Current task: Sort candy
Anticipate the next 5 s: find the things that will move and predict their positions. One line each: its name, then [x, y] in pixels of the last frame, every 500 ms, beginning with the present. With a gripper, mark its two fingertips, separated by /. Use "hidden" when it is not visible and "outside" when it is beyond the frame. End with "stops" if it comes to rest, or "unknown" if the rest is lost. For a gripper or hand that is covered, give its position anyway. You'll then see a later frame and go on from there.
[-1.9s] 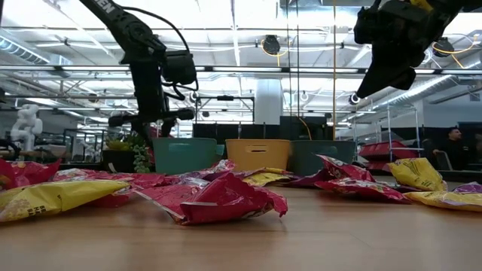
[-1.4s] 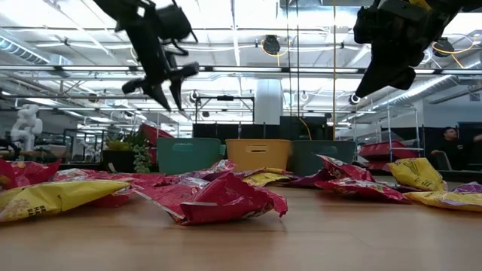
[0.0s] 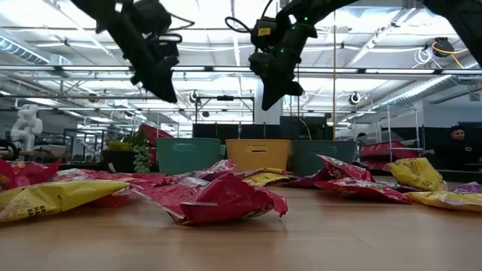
robot's left gripper: [171, 103]/[175, 102] [171, 107]/[175, 106] [171, 107]/[175, 107] [171, 107]/[175, 107] [171, 107]/[175, 107] [171, 107]/[175, 106] [171, 77]/[175, 73] [179, 36]/[182, 27] [188, 5]/outside [188, 6]/outside [166, 35]/[164, 23]
robot's right gripper: [264, 111]/[264, 111] [265, 124]/[265, 124] [248, 147]/[248, 147] [238, 154]/[238, 154] [234, 152]/[234, 152] [256, 124]/[256, 124] [304, 88]/[304, 88] [360, 56]/[360, 56] [371, 47]/[371, 47] [360, 55]/[360, 55] [379, 87]/[387, 92]

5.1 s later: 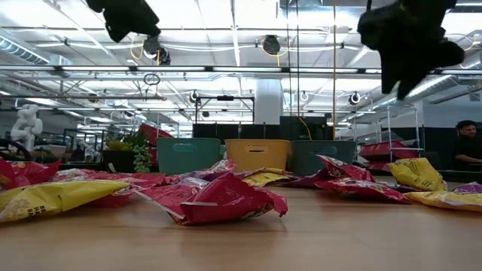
yellow candy packet: [416, 175] [422, 174] [427, 173] [398, 155] [360, 133] [322, 111] [320, 110] hidden hidden hidden hidden
robot's left gripper: [159, 34]/[158, 23] [130, 41]/[126, 29] [120, 48]/[114, 36] [121, 50]/[115, 40] [132, 51]/[130, 42] [132, 51]/[130, 42] [131, 54]/[130, 46] stops
robot's right gripper: [387, 95]/[401, 101] [400, 148]/[441, 145] [417, 185]/[440, 186] [408, 107]/[408, 107] [325, 90]/[325, 90] [313, 113]/[320, 114] [305, 110]/[318, 114] [307, 111]/[320, 114] [333, 139]/[348, 140] [339, 158]/[349, 160] [342, 161]/[348, 162]

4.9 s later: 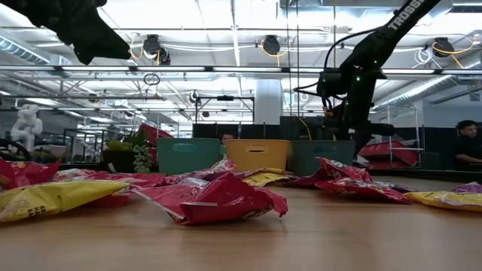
yellow and purple candy packet: hidden hidden hidden hidden hidden hidden hidden hidden [343, 140] [339, 91] [323, 109]
red candy packet: [343, 172] [343, 172] [343, 172] [343, 172] [343, 172] [343, 172] [343, 174] [346, 174] [358, 168] [358, 180] [358, 180]
robot's right gripper: [342, 161]/[349, 162] [344, 161]/[347, 161] [345, 161]/[348, 162] [333, 139]/[342, 140] [360, 104]/[372, 105] [339, 83]/[354, 91] [318, 151]/[336, 156] [338, 198]/[351, 198] [354, 137]/[354, 137] [342, 88]/[342, 88] [321, 109]/[322, 109]

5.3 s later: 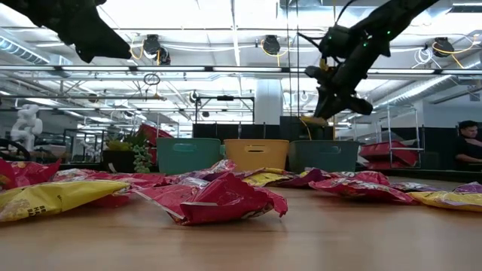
robot's left gripper: [131, 56]/[130, 49] [132, 56]/[130, 49] [139, 41]/[138, 32] [138, 39]/[136, 31] [138, 45]/[135, 31] [140, 37]/[138, 23] [139, 43]/[146, 30] [78, 85]/[88, 84] [77, 101]/[86, 100] [53, 148]/[62, 148] [27, 165]/[30, 170]
robot's right gripper: [314, 122]/[317, 124] [314, 112]/[327, 120] [342, 94]/[356, 102] [356, 76]/[371, 86] [365, 79]/[382, 90] [373, 106]/[389, 114] [368, 129]/[375, 135] [342, 123]/[347, 130] [331, 114]/[337, 124] [328, 107]/[335, 118] [315, 99]/[324, 112]

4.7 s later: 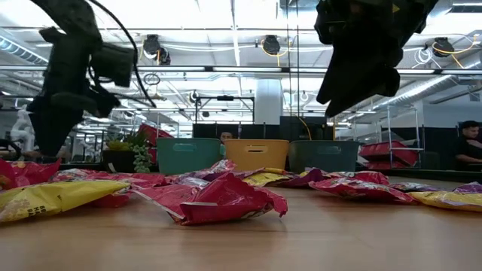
robot's left gripper: [45, 154]/[52, 156] [21, 168]/[23, 175] [11, 171]/[11, 174] [39, 160]/[40, 160] [153, 98]/[153, 98] [199, 116]/[202, 116] [198, 112]/[203, 111] [178, 70]/[180, 66] [137, 52]/[136, 43] [127, 41]/[125, 31] [127, 45]/[124, 36]
robot's right gripper: [320, 103]/[328, 114] [314, 97]/[323, 111] [312, 95]/[321, 109] [310, 93]/[319, 108] [309, 93]/[318, 107] [303, 87]/[314, 103] [304, 87]/[314, 103] [306, 90]/[315, 105] [334, 125]/[344, 134] [344, 157]/[350, 158] [355, 194]/[358, 194]

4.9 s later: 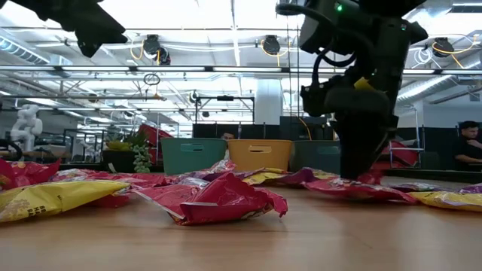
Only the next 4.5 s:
red candy packet: [357, 179] [355, 143] [302, 85] [246, 79] [255, 108] hidden hidden hidden hidden hidden
robot's left gripper: [128, 43]/[125, 34] [123, 48]/[116, 38] [137, 74]/[131, 66] [138, 74]/[132, 65] [138, 75]/[133, 65] [147, 56]/[143, 47] [141, 47]/[135, 37] [140, 47]/[133, 37] stops
robot's right gripper: [356, 201]/[360, 199] [356, 137]/[356, 137] [298, 77]/[298, 77] [242, 81]/[243, 81] [252, 103]/[259, 106] [253, 105]/[265, 108] [252, 103]/[263, 104] [277, 84]/[286, 88] [299, 86]/[309, 96] [311, 155]/[320, 154]

